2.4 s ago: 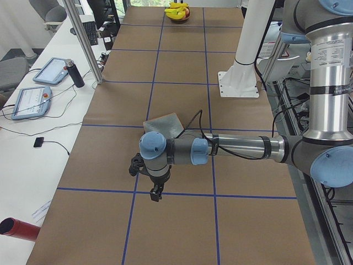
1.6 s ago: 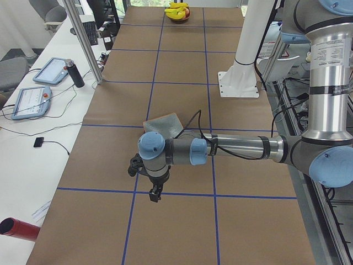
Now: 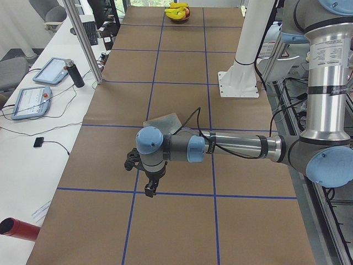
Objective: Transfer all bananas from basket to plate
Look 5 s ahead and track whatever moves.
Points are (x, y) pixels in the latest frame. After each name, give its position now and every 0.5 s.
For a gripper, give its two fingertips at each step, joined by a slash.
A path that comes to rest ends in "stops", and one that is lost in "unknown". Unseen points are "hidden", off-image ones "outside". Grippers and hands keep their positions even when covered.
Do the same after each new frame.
robot's right gripper: outside (174, 1)/outside (175, 3)/outside (177, 5)/outside (180, 7)/(180, 2) (182, 7)/(182, 3) (182, 8)/(182, 3) (182, 7)/(182, 4) (182, 7)/(182, 5) (179, 6)/(180, 3) (177, 0)/outside

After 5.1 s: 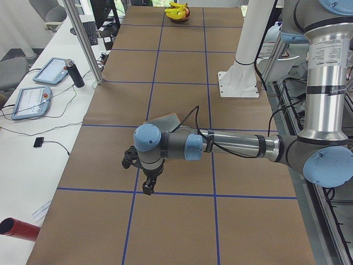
yellow banana: (178, 6) (178, 6) (178, 6) (175, 21) (172, 37) (172, 46) (173, 47) (175, 49) stops
robot's left gripper: (152, 191)/(160, 172) (151, 190)/(159, 171) (144, 176)/(151, 157) (133, 137)/(138, 120) (139, 96)/(141, 81) (147, 80)/(147, 66) (154, 71)/(152, 57) (154, 64)/(152, 50) (156, 59)/(153, 44) (165, 59)/(162, 45) (171, 58)/(169, 44)
robot's right gripper: outside outside outside (159, 22)/(159, 19) (169, 39)/(169, 36) (180, 50)/(179, 48) stops

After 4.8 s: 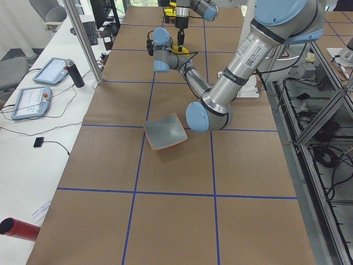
yellow banana: (175, 50) (175, 50) (175, 50) (173, 51) (164, 63) (154, 75) (157, 90) (159, 105) (161, 119) (163, 131) (163, 132)
robot's left gripper: (170, 58)/(168, 44) (172, 56)/(170, 45) (173, 54)/(171, 47) (173, 54)/(171, 48) (168, 62)/(166, 56) (152, 78)/(151, 71) (151, 92)/(153, 88) (154, 111)/(156, 108) (158, 123)/(161, 121) (158, 125)/(163, 122) (154, 118)/(160, 114)
robot's right gripper: (180, 52)/(179, 50) (180, 52)/(179, 50) (180, 51)/(179, 50) (179, 48)/(178, 46) (175, 35)/(175, 35) (168, 27)/(170, 27) (165, 28)/(167, 27) (165, 28)/(166, 27) (164, 28)/(166, 27) (164, 28)/(166, 27) (162, 26)/(164, 25)

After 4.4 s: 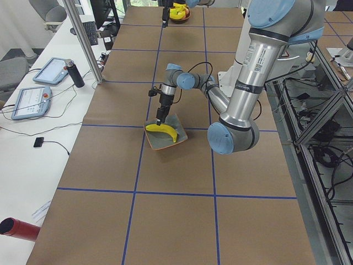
robot's left gripper: (159, 125)/(162, 123) (154, 120)/(161, 116) (153, 106)/(158, 99) (153, 97)/(157, 88) (153, 96)/(157, 87) (155, 97)/(159, 87) (155, 96)/(159, 87) (156, 96)/(160, 86) (156, 94)/(160, 85) stops
robot's right gripper: (164, 28)/(166, 27) (163, 27)/(165, 26) (160, 23)/(161, 21) (162, 16)/(162, 11) (167, 10)/(165, 4) (170, 13)/(166, 6) (173, 19)/(169, 12) (176, 19)/(171, 12) (178, 18)/(174, 12) (181, 18)/(176, 12) (182, 18)/(178, 12)

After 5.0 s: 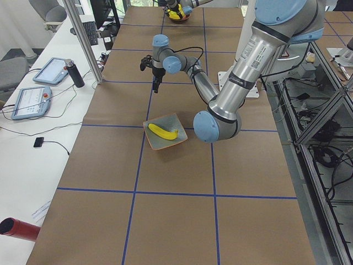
yellow banana: (177, 15) (177, 15) (177, 15) (175, 13) (172, 9) (167, 5) (163, 5) (158, 9) (155, 13) (159, 22) (164, 31)
robot's left gripper: (156, 93)/(160, 83) (156, 92)/(160, 83) (156, 93)/(160, 83) (156, 93)/(160, 83) (156, 94)/(160, 85) (154, 97)/(158, 88) (154, 97)/(158, 87) (154, 92)/(156, 81) (156, 85)/(155, 72) (158, 78)/(155, 65) (164, 67)/(158, 55)
robot's right gripper: (182, 18)/(178, 12) (183, 18)/(180, 13) (183, 18)/(181, 15) (181, 17)/(179, 13) (176, 10)/(174, 6) (173, 6)/(171, 3) (166, 4)/(165, 1) (159, 6)/(159, 2) (158, 14)/(158, 11) (161, 25)/(161, 24) (165, 31)/(166, 31)

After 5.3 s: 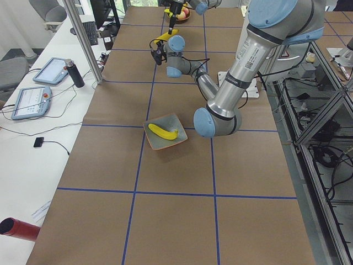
yellow banana: (166, 36) (169, 42) (172, 43) (174, 43) (177, 43) (177, 43) (177, 43) (177, 43) (177, 43) (178, 48) (178, 52)
robot's left gripper: (166, 61)/(159, 49) (167, 55)/(158, 44) (168, 54)/(159, 42) (174, 52)/(167, 40) (176, 51)/(168, 39) (176, 50)/(169, 39) (174, 47)/(171, 42) (174, 46)/(171, 41) (174, 47)/(171, 42) (173, 52)/(170, 47) (174, 62)/(172, 56)
robot's right gripper: (169, 35)/(169, 35) (175, 40)/(175, 40) (179, 40)/(178, 40) (179, 40)/(179, 41) (180, 39)/(179, 40) (180, 39)/(179, 40) (180, 39)/(179, 40) (181, 39)/(180, 39) (181, 33)/(180, 35) (170, 14)/(171, 17) (164, 12)/(166, 13)

